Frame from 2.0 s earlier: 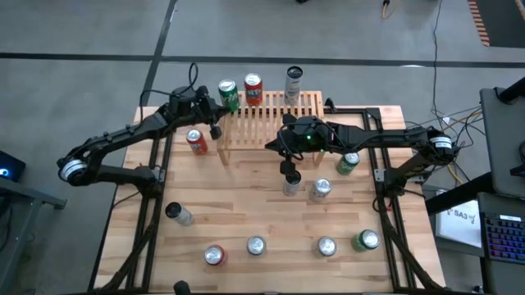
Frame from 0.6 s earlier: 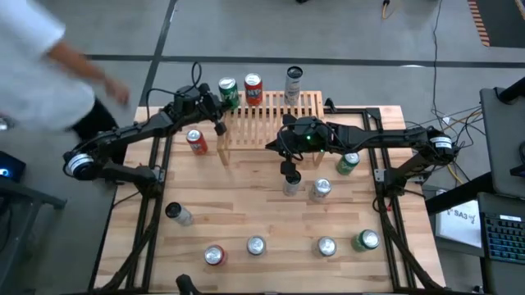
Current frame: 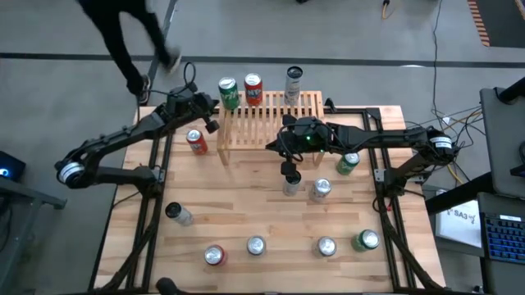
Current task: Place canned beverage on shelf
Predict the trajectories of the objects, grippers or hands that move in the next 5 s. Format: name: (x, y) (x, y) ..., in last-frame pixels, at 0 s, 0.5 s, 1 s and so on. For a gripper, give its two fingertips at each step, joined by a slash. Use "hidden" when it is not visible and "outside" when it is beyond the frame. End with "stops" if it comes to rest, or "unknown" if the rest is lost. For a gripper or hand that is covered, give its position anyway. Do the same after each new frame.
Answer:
robot's left gripper: (219, 102)/(219, 102) (220, 99)/(220, 99) (221, 98)/(221, 98) (228, 105)/(228, 105) (230, 104)/(230, 104) (231, 104)/(231, 104) (231, 103)/(231, 103) (231, 102)/(231, 102) (230, 102)/(230, 102) (231, 126)/(231, 126) (224, 158)/(224, 158)
robot's right gripper: (265, 147)/(265, 147) (266, 147)/(266, 147) (266, 147)/(266, 147) (265, 147)/(265, 147) (265, 147)/(265, 147) (265, 147)/(265, 147) (265, 147)/(265, 147) (265, 147)/(265, 147) (265, 147)/(265, 147) (259, 153)/(259, 153) (291, 177)/(291, 177)

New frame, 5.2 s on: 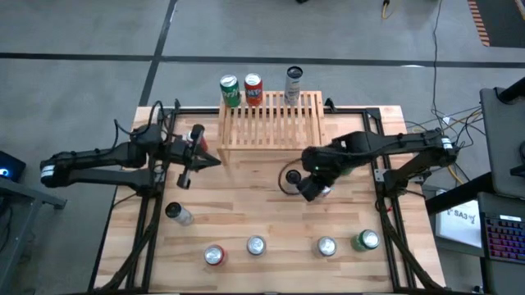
robot's left gripper: (221, 163)/(221, 163) (221, 161)/(221, 161) (221, 162)/(221, 162) (209, 162)/(209, 162) (207, 162)/(207, 162) (207, 162)/(207, 162) (207, 162)/(207, 162) (207, 162)/(207, 162) (207, 162)/(207, 162) (206, 166)/(206, 166) (207, 167)/(207, 167)
robot's right gripper: (311, 191)/(311, 191) (327, 199)/(328, 199) (318, 195)/(331, 191) (314, 187)/(330, 181) (317, 187)/(333, 182) (316, 188)/(333, 182) (315, 185)/(333, 180) (312, 187)/(330, 183) (309, 192)/(325, 189) (315, 187)/(330, 183) (306, 169)/(321, 164)

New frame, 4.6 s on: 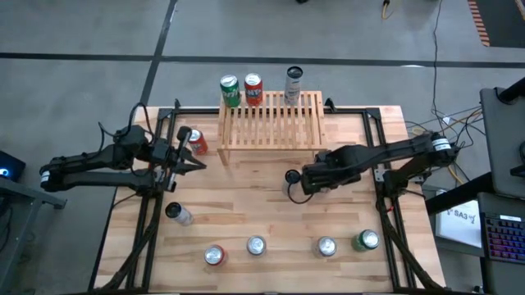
silver soda can: (321, 183) hidden (302, 135) (303, 131) (304, 129) (304, 128) (304, 127) stops
robot's right gripper: (315, 186)/(331, 182) (304, 164)/(319, 159) (293, 139)/(307, 132) (297, 129)/(310, 124) (297, 129)/(312, 124) (298, 127)/(313, 121) (296, 128)/(311, 121) (295, 125)/(312, 118) (293, 112)/(309, 106) (295, 106)/(310, 97) (299, 147)/(310, 137)

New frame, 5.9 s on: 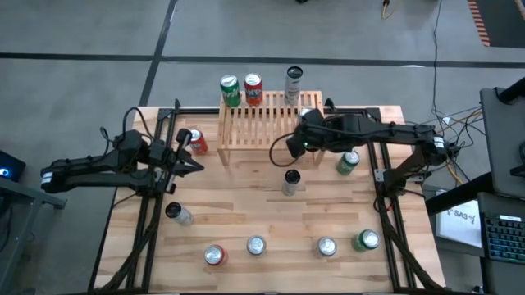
silver soda can: (306, 122) (306, 120) (306, 118) (305, 115) (306, 110) (306, 107) (307, 105) (307, 103) (308, 101) hidden hidden
robot's right gripper: (305, 133)/(305, 133) (305, 128)/(305, 128) (308, 123)/(308, 123) (303, 125)/(303, 125) (306, 118)/(306, 118) (307, 112)/(307, 112) (303, 112)/(303, 112) (306, 108)/(306, 108) (303, 111)/(303, 111) (307, 107)/(307, 107) (306, 106)/(306, 106)

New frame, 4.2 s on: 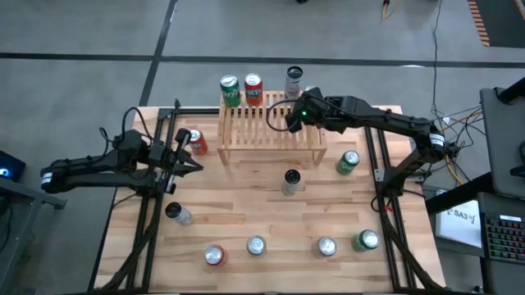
robot's left gripper: (203, 168)/(203, 168) (203, 167)/(203, 167) (203, 167)/(203, 167) (203, 167)/(203, 167) (203, 167)/(203, 167) (203, 167)/(203, 167) (203, 167)/(203, 167) (203, 167)/(203, 167) (203, 167)/(203, 167) (209, 169)/(209, 169) (222, 177)/(222, 177)
robot's right gripper: (304, 111)/(304, 111) (307, 106)/(307, 106) (301, 110)/(301, 110) (315, 117)/(315, 117) (313, 108)/(313, 108) (311, 110)/(311, 110) (311, 107)/(311, 107) (308, 105)/(308, 105) (309, 104)/(309, 104) (303, 118)/(303, 118) (294, 146)/(294, 146)

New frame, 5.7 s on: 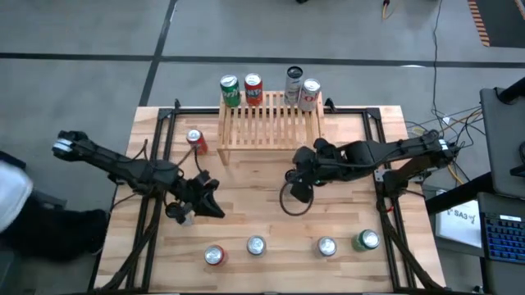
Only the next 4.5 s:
robot's left gripper: (224, 217)/(224, 217) (224, 214)/(224, 214) (225, 211)/(225, 211) (227, 211)/(227, 211) (228, 210)/(228, 210) (228, 211)/(228, 211) (231, 222)/(231, 222) (221, 229)/(221, 229) (210, 250)/(210, 250) (211, 259)/(211, 260)
robot's right gripper: (294, 170)/(294, 170) (297, 158)/(297, 158) (305, 122)/(305, 122) (303, 100)/(303, 100) (307, 95)/(307, 95) (296, 112)/(296, 112) (287, 152)/(287, 152) (290, 176)/(290, 176) (288, 180)/(288, 180) (288, 180)/(288, 180)

